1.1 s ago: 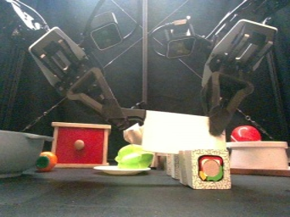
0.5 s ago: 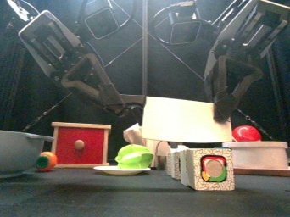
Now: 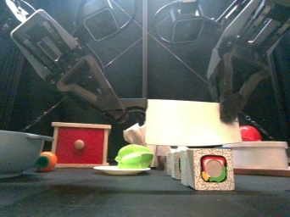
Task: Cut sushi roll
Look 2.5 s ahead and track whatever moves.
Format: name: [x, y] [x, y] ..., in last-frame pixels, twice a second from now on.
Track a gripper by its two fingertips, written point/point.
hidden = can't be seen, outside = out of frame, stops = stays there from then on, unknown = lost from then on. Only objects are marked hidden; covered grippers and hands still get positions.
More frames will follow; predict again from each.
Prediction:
toy cleaver with pale blade and dark handle: [182, 121] [181, 125] [183, 138] [185, 150] [187, 155] [187, 147]
toy sushi roll end piece: [211, 169] [212, 169] [212, 170] [213, 170] [217, 170] [224, 171]
left gripper: [121, 121]/[127, 118] [121, 123]/[126, 120] [120, 135]/[126, 132] [120, 147]/[126, 144] [118, 151]/[125, 148] [115, 143]/[123, 140]
right gripper: [227, 123]/[223, 120] [227, 131]/[223, 128] [232, 143]/[227, 139] [236, 155]/[230, 151] [240, 160]/[234, 156] [244, 155]/[237, 151]

